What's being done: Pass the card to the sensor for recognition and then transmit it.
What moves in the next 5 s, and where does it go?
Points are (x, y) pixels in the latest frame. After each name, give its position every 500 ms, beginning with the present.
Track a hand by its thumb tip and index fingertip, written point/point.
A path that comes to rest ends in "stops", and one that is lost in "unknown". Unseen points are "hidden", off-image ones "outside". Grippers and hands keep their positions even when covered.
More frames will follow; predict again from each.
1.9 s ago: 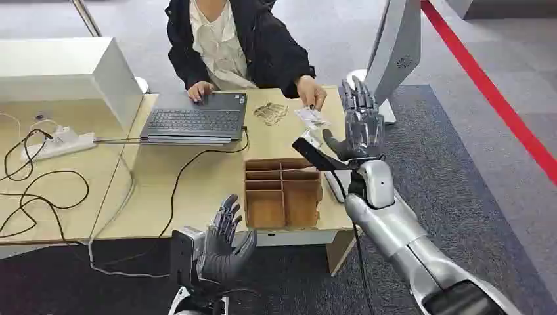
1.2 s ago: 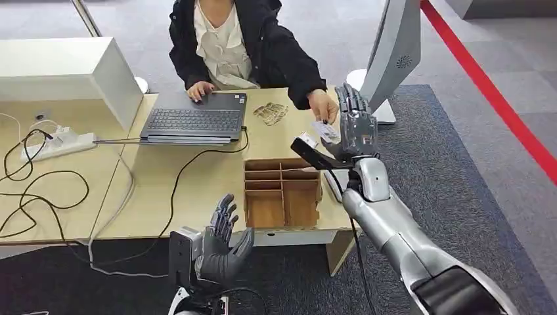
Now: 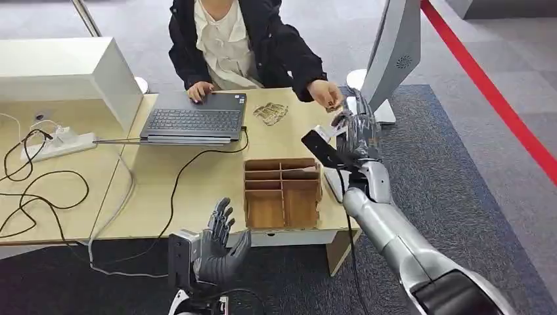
white ID card: (338, 128) (362, 154) (379, 180) (381, 176) (383, 172) (379, 180) (365, 186) (359, 183) stops
left robot hand: (248, 231)/(228, 199) (233, 231)/(214, 206) (220, 227)/(216, 207) (228, 225)/(228, 204) (237, 224)/(241, 200) (240, 223)/(245, 199) (242, 224)/(247, 200) (245, 225)/(252, 202) (245, 225)/(253, 202) (241, 224)/(248, 201) (238, 224)/(244, 201)
right robot hand: (340, 132)/(334, 122) (363, 160)/(355, 148) (380, 183)/(373, 174) (383, 179)/(376, 171) (386, 176)/(379, 167) (384, 183)/(376, 175) (367, 189)/(360, 182) (363, 185)/(355, 178) stops
human hand on the right: (330, 105)/(338, 106) (294, 100)/(300, 106) (298, 100)/(305, 107) stops
bystander's hand: outside outside outside outside (15, 301)/(19, 308) (20, 292)/(24, 300) (20, 285)/(24, 294) (20, 285)/(24, 293) (37, 290)/(40, 300) (39, 300)/(43, 308) (20, 299)/(24, 308)

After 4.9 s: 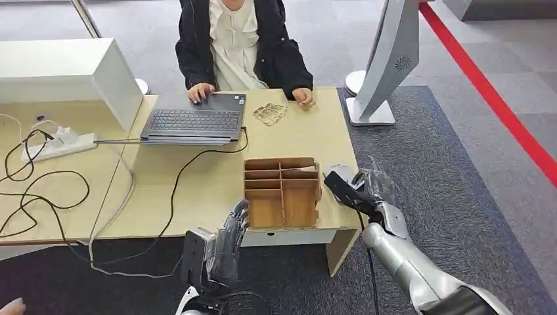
white ID card: (358, 182) (357, 172) (354, 159) (348, 143) (343, 128) (346, 104) (345, 89) (329, 89) (287, 71) (292, 91) (296, 107)
left robot hand: (238, 224)/(245, 201) (236, 224)/(243, 201) (240, 225)/(247, 202) (247, 227)/(255, 204) (255, 228)/(263, 206) (266, 230)/(275, 208) (272, 231)/(282, 210) (269, 231)/(278, 209) (260, 227)/(269, 205) (247, 225)/(250, 203) (239, 224)/(236, 202)
right robot hand: (361, 184)/(353, 178) (359, 175)/(352, 168) (355, 162)/(348, 154) (349, 147)/(341, 138) (344, 131)/(334, 121) (348, 107)/(340, 97) (348, 93)/(341, 82) (332, 92)/(323, 84) (312, 97)/(321, 64) (312, 130)/(319, 94) (310, 160)/(316, 120)
human hand on the right: (300, 101)/(306, 108) (300, 101)/(306, 108) (299, 98)/(305, 105) (297, 92)/(303, 100) (294, 86)/(301, 96) (305, 84)/(319, 92) (314, 85)/(330, 87) (310, 82)/(323, 86) (293, 70)/(298, 75) (292, 85)/(298, 90) (291, 97)/(299, 102)

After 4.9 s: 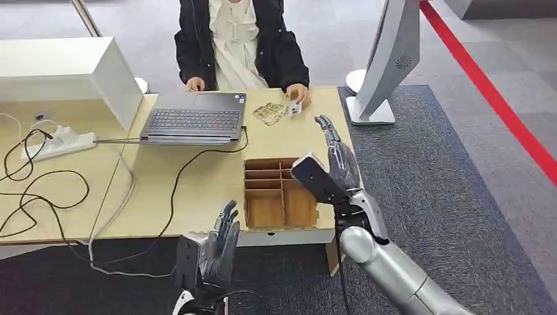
left robot hand: (237, 223)/(234, 202) (251, 230)/(243, 201) (264, 237)/(252, 200) (272, 241)/(258, 201) stops
right robot hand: (312, 157)/(318, 117) (303, 173)/(310, 130) (295, 189)/(302, 143) (292, 194)/(300, 149) (288, 188)/(296, 144) (280, 181)/(286, 134) (279, 182)/(285, 138) (285, 187)/(293, 144) (286, 184)/(293, 141) (283, 183)/(290, 140) (284, 180)/(286, 143)
human hand on the left: (203, 88)/(196, 90) (211, 88)/(204, 91) (219, 88)/(212, 91) (222, 88)/(215, 91) stops

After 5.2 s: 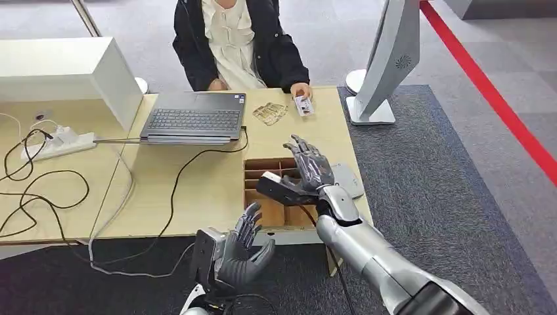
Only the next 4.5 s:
white ID card: (304, 105) (304, 105) (303, 105) (296, 106) (279, 112) stops
tan printed card: hidden hidden (290, 165) (300, 141) (311, 113) (315, 100) (313, 89) (286, 86) (276, 96) (277, 106)
left robot hand: (272, 239)/(259, 204) (272, 238)/(259, 204) (272, 239)/(258, 204) (276, 242)/(262, 204) (276, 242)/(263, 204) (275, 238)/(266, 204) (270, 233)/(266, 204) (256, 226)/(258, 203) (241, 224)/(246, 202) (224, 226)/(228, 203)
right robot hand: (285, 178)/(285, 145) (290, 169)/(285, 163) (292, 164)/(287, 158) (301, 139)/(297, 133) (311, 112)/(308, 107) (317, 99)/(316, 91) (321, 89)/(324, 75) (317, 84)/(336, 55) (318, 113)/(354, 70) (315, 161)/(360, 112)
human hand on the right: (295, 96)/(305, 99) (295, 96)/(305, 99) (295, 95)/(304, 99) (292, 93)/(300, 96) (287, 88)/(293, 92) (301, 88)/(308, 91) (307, 87)/(314, 90) (282, 80)/(289, 86) (272, 90)/(282, 97) (275, 101)/(283, 106)

